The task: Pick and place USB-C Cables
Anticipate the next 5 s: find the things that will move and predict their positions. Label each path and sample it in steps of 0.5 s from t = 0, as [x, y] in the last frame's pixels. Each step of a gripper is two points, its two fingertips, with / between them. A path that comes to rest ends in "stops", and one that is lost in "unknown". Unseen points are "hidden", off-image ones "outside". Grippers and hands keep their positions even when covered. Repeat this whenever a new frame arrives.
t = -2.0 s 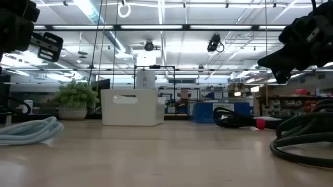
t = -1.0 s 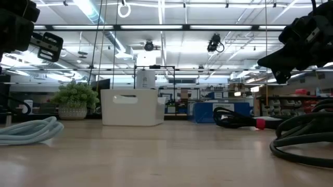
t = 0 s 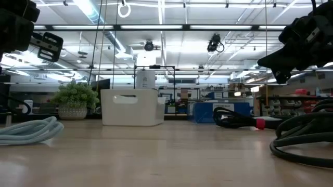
robot's left gripper: [17, 24]/[17, 24] [17, 24]/[17, 24] [17, 24]/[17, 24] [17, 25]/[17, 25] [27, 28]/[27, 28] [31, 29]/[31, 29] [31, 30]/[31, 30] [39, 33]/[39, 33] stops
robot's right gripper: [258, 64]/[257, 65] [258, 64]/[257, 65] [253, 63]/[253, 64] [254, 13]/[254, 14] [223, 18]/[223, 19] [197, 16]/[197, 17] [188, 51]/[188, 51] [223, 83]/[223, 86] [237, 88]/[236, 93] [242, 106]/[236, 109] [248, 121]/[239, 121]

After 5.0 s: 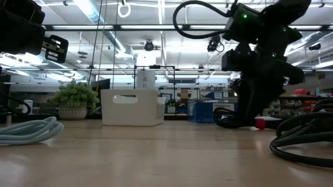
black cable bundle with red strap: [254, 120] [251, 121] [243, 114] [209, 83] [161, 33] [140, 8] [136, 1] hidden hidden hidden [194, 1]
robot's right gripper: [248, 121]/[239, 121] [239, 121]/[235, 120] [227, 111]/[227, 111] [191, 72]/[191, 72] [146, 8]/[146, 9] outside outside outside outside outside outside

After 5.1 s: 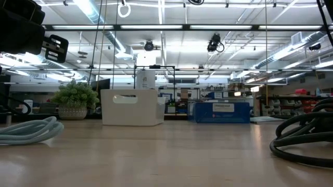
black cable bundle with red strap: [194, 1] [174, 2] [163, 5] [153, 11] [149, 23] [144, 33] [141, 48] [136, 70] [130, 92] [133, 96] hidden
robot's right gripper: outside outside outside [147, 4]/[147, 3] [149, 23]/[149, 22] [143, 30]/[142, 30] [139, 43]/[138, 42] [132, 67]/[132, 67] [130, 90]/[129, 89] [137, 97]/[136, 95] [139, 98]/[136, 94]

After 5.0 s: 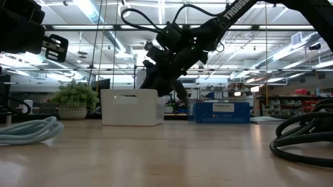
robot's right gripper: [139, 98]/[136, 94] [140, 66]/[138, 64] [151, 13]/[151, 12] outside outside outside outside outside outside outside/[247, 6] [317, 50]/[271, 64]

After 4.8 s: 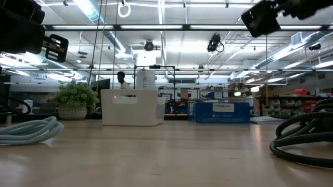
thick black coiled cable: [313, 135] [313, 134] [314, 134] [310, 127] [297, 107] [274, 75] [253, 50] [241, 39] [232, 19] [234, 6] hidden
robot's right gripper: [303, 12]/[260, 34] outside/[281, 95] outside/[309, 110] outside/[319, 141] outside [326, 95]/[316, 97] [290, 67]/[284, 69] [265, 58]/[261, 60] [245, 28]/[242, 30] outside/[229, 2] outside

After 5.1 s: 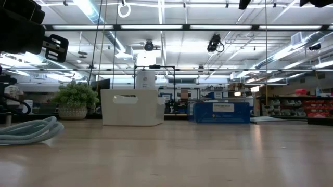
thick black coiled cable: hidden hidden hidden hidden hidden hidden hidden [174, 8] [158, 44] [143, 80] [133, 102]
robot's right gripper: outside outside outside outside outside outside outside outside [147, 24]/[148, 27] [138, 65]/[140, 68] [140, 86]/[142, 89]

